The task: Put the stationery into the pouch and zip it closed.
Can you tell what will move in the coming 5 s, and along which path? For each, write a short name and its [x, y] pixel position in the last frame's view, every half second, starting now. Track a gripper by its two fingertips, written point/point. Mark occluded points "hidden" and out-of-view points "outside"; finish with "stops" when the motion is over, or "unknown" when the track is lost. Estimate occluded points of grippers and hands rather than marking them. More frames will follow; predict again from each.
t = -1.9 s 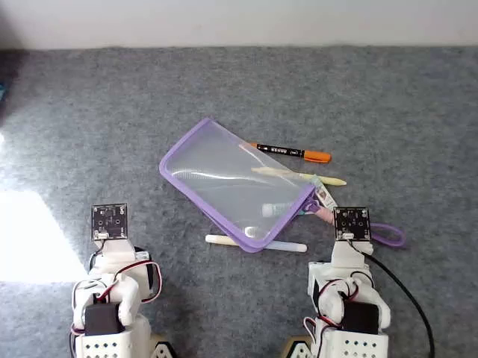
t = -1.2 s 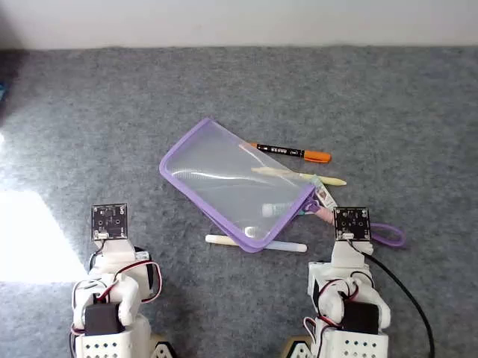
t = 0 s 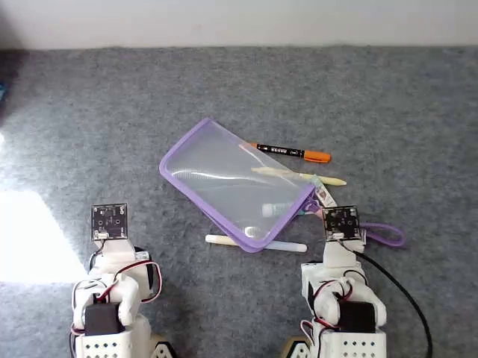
purple-trimmed mesh pouch: [238, 184] [238, 184] [238, 184] [237, 184] [237, 184] [236, 184] [232, 183] [233, 190] [241, 199] [275, 192] [289, 182]
left gripper: [127, 250]/[134, 250] [127, 250]/[134, 250] [127, 250]/[134, 250] [127, 250]/[134, 250] [127, 250]/[134, 250] [127, 250]/[134, 250] [127, 250]/[134, 250] [127, 250]/[134, 250] [132, 248]/[140, 248] [143, 241]/[150, 241] [135, 223]/[147, 223]
right gripper: [321, 261]/[329, 260] [328, 245]/[340, 238] [335, 229]/[351, 216] [334, 223]/[351, 209] [328, 224]/[343, 211] [323, 225]/[335, 213] [323, 220]/[329, 214] [331, 220]/[336, 214] [351, 215]/[356, 209] [369, 162]/[373, 165] [349, 119]/[351, 129]

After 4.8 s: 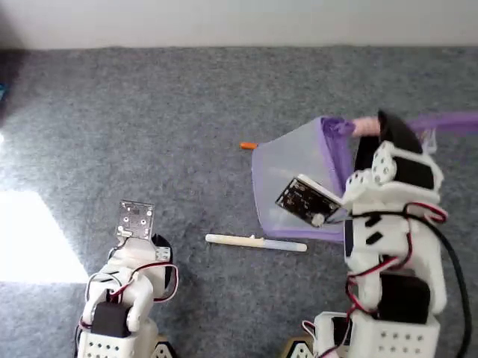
purple-trimmed mesh pouch: [305, 181] [266, 182] [243, 211] [239, 198] [219, 204] [219, 204] [219, 201] [221, 193] [221, 190] [225, 190] [238, 198]
left gripper: [150, 234]/[157, 235] [113, 207]/[133, 206] [112, 204]/[149, 206] [130, 216]/[181, 228] [132, 215]/[187, 228] [142, 216]/[193, 232] [155, 209]/[198, 222] [162, 212]/[178, 216] [166, 213]/[172, 217] [167, 212]/[172, 215] [168, 212]/[179, 219]
right gripper: [379, 112]/[381, 123] [302, 130]/[306, 139] [280, 192]/[285, 197] [259, 186]/[264, 191] [236, 185]/[241, 190] [234, 184]/[239, 189] [229, 187]/[235, 192] [229, 188]/[235, 192] [243, 191]/[248, 196] [307, 197]/[309, 205] [350, 203]/[346, 212]

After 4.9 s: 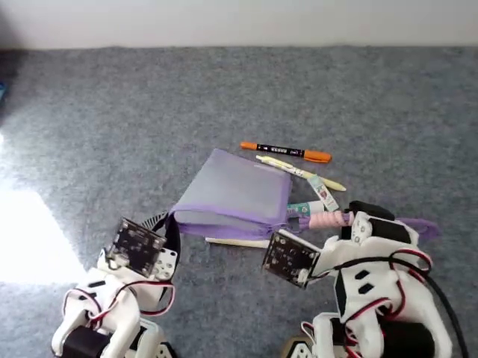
purple-trimmed mesh pouch: [236, 196] [245, 205] [236, 203] [202, 199] [189, 209] [180, 194] [169, 189] [164, 189] stops
left gripper: [167, 212]/[173, 215] [171, 213]/[205, 233] [169, 208]/[194, 226] [148, 207]/[155, 211] [137, 212]/[144, 216] [127, 197]/[134, 197] [116, 196]/[122, 195] [111, 197]/[117, 195] stops
right gripper: [350, 203]/[347, 212] [350, 203]/[346, 212] [350, 197]/[345, 206] [347, 174]/[338, 183] [329, 175]/[323, 183] [345, 218]/[366, 200] [334, 220]/[360, 197] [315, 201]/[341, 180] [308, 196]/[332, 176] [312, 202]/[334, 183] [317, 203]/[335, 188]

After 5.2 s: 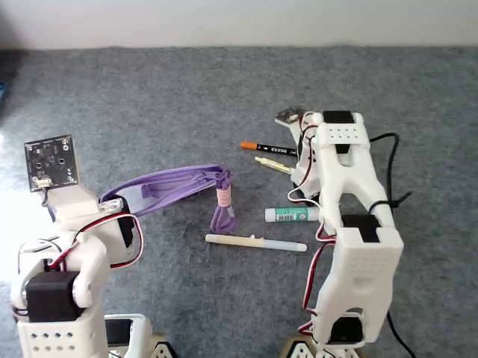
mint eraser in sleeve: hidden hidden [326, 193] [326, 193] [326, 194] [332, 199] [335, 202] hidden [222, 160] [172, 147] [142, 176]
right gripper: [317, 204]/[334, 189] [314, 198]/[336, 181] [310, 196]/[331, 179] [313, 190]/[332, 175] [315, 196]/[327, 184] [320, 197]/[331, 186] [326, 190]/[337, 180] [288, 178]/[302, 166] [200, 155]/[219, 143] [150, 140]/[169, 128] [140, 165]/[158, 152]

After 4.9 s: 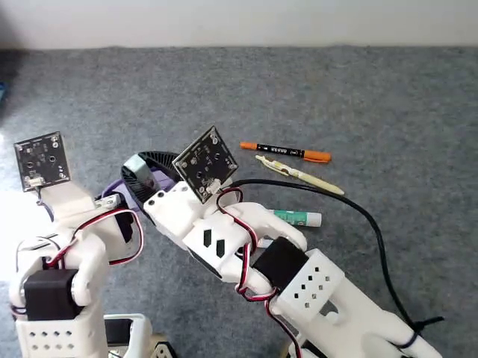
purple-trimmed mesh pouch: [158, 183] [158, 183] [158, 183] [158, 183] [158, 183] [158, 183] [158, 183] [158, 183] [159, 180] [161, 170] [161, 170]
mint eraser in sleeve: [143, 173] [141, 189] [140, 198] [140, 198] [140, 198] [140, 198] [140, 198] [140, 198] [140, 196] [140, 189] [140, 189]
green and white glue stick: [293, 218] hidden [293, 218] [293, 218] [292, 218] [291, 221] [291, 221] [302, 219] [304, 201] [272, 163] [182, 121]
left gripper: [108, 193]/[114, 192] [108, 193]/[114, 192] [108, 193]/[114, 192] [108, 193]/[114, 192] [108, 193]/[114, 192] [108, 193]/[114, 192] [108, 193]/[114, 192] [108, 193]/[114, 192] [108, 188]/[115, 187] [111, 177]/[117, 175] [111, 177]/[117, 175]
right gripper: [124, 167]/[141, 153] [203, 158]/[226, 150] [266, 167]/[289, 159] [274, 210]/[295, 192] [274, 221]/[291, 204] [276, 224]/[288, 208] [279, 223]/[288, 210] [291, 217]/[301, 206] [290, 198]/[305, 187] [252, 163]/[277, 150] [161, 118]/[188, 101]

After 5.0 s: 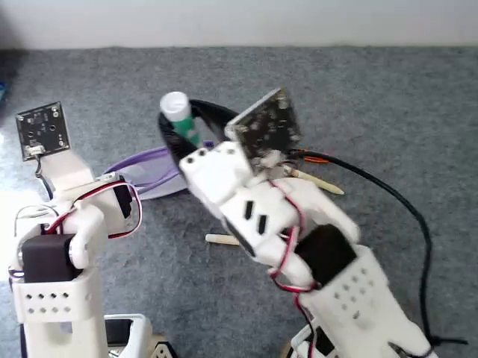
green and white glue stick: [182, 121] [148, 153] hidden [148, 188] stops
cream and lavender pen: [256, 243] [256, 243] [256, 243] [256, 243] [256, 243] [256, 243] [256, 243] [258, 233] [298, 230] [315, 234] [327, 241]
right gripper: [161, 118]/[188, 101] [128, 151]/[151, 134] [143, 154]/[168, 134] [235, 175]/[262, 158] [267, 215]/[291, 198] [278, 258]/[298, 239] [281, 254]/[296, 236] [284, 245]/[288, 236] [318, 251]/[324, 244] [314, 239]/[325, 229] [301, 222]/[317, 208]

